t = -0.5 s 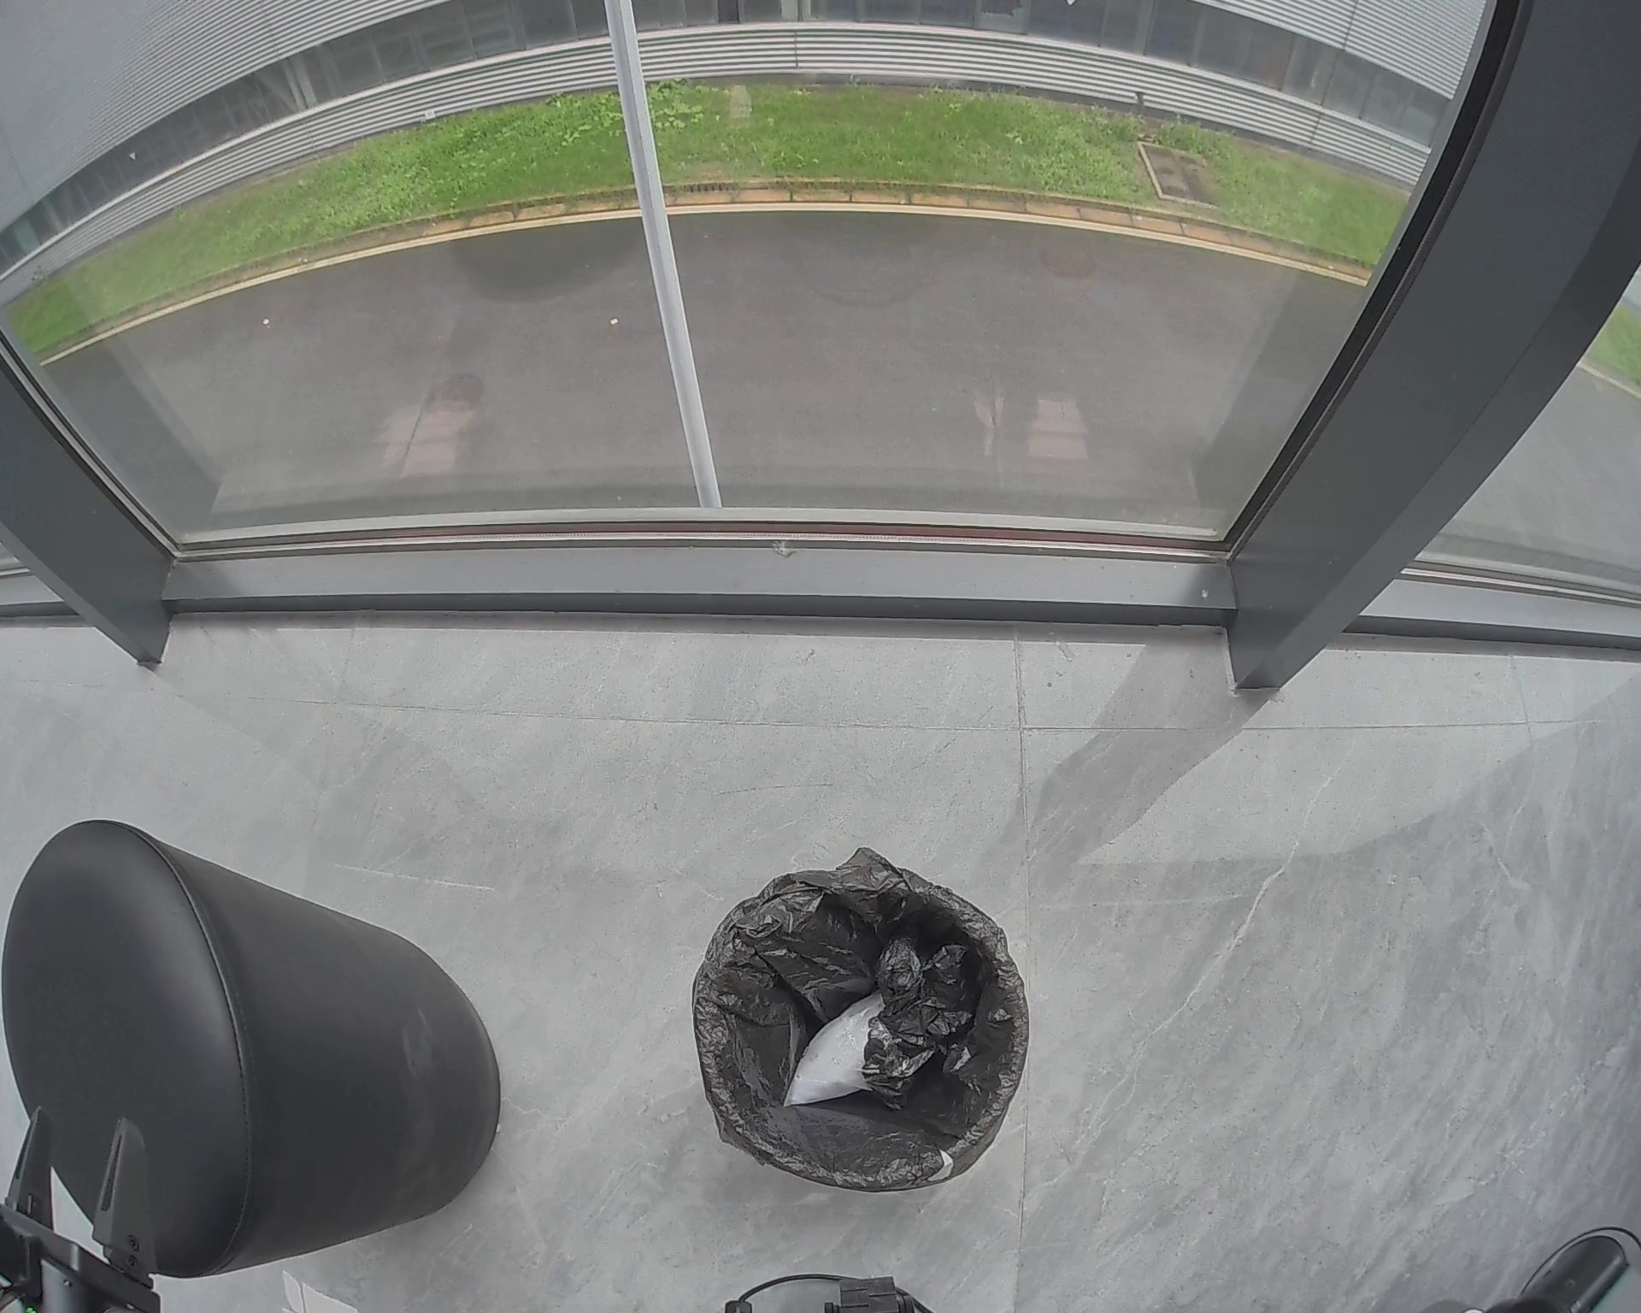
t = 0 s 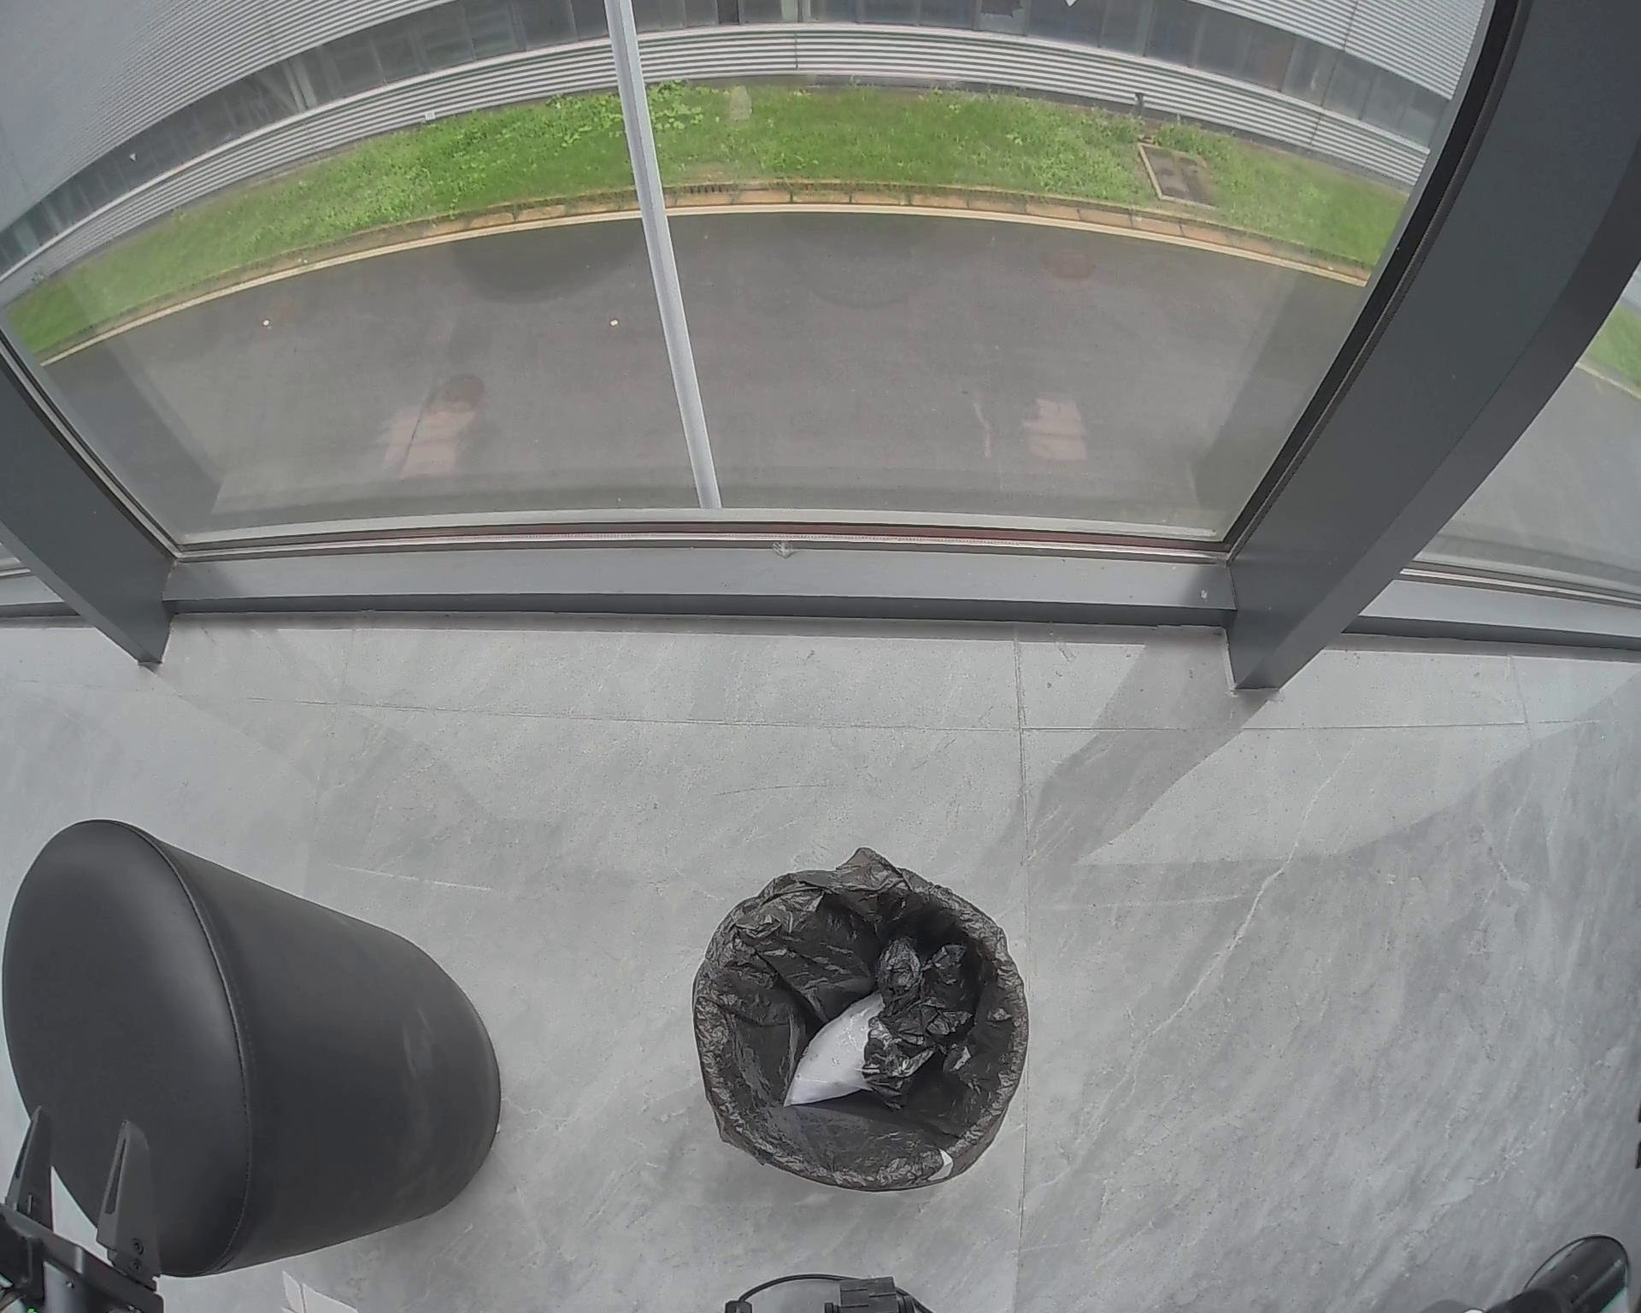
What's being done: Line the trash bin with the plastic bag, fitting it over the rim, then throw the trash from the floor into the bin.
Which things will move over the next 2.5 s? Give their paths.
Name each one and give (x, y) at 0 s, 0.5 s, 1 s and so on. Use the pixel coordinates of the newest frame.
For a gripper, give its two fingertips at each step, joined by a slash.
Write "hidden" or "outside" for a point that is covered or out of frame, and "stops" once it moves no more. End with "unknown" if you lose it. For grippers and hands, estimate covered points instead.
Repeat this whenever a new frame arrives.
robot's left gripper: (54, 1117)/(138, 1132) (91, 1119)/(212, 1191) stops
robot's right gripper: outside (1623, 1034)/outside (1615, 1039)/outside (1592, 1055)/outside (1548, 1101)/outside (1579, 1069)/outside

